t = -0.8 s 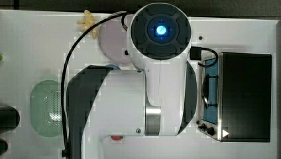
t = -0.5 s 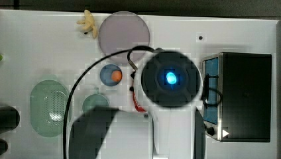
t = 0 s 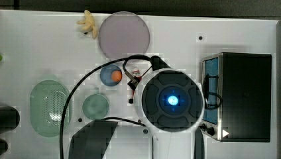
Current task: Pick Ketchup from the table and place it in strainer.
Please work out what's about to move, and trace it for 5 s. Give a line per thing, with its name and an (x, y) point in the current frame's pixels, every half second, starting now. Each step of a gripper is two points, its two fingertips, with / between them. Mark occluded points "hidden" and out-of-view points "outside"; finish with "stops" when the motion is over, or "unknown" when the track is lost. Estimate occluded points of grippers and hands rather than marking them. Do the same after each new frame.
red ketchup bottle: (139, 90) (139, 90) (139, 90) (139, 90) (139, 90) (139, 89) (139, 85) (131, 72) (98, 78) (53, 98) (43, 105)
gripper: (161, 110)/(139, 90) (158, 109)/(135, 102) (152, 100)/(130, 102) (151, 95)/(131, 97) (148, 97)/(130, 100) (145, 95)/(133, 97) (146, 92)/(133, 94) (148, 85)/(131, 88) (107, 82)/(89, 86) (57, 106)/(40, 108) (40, 116)/(24, 117)

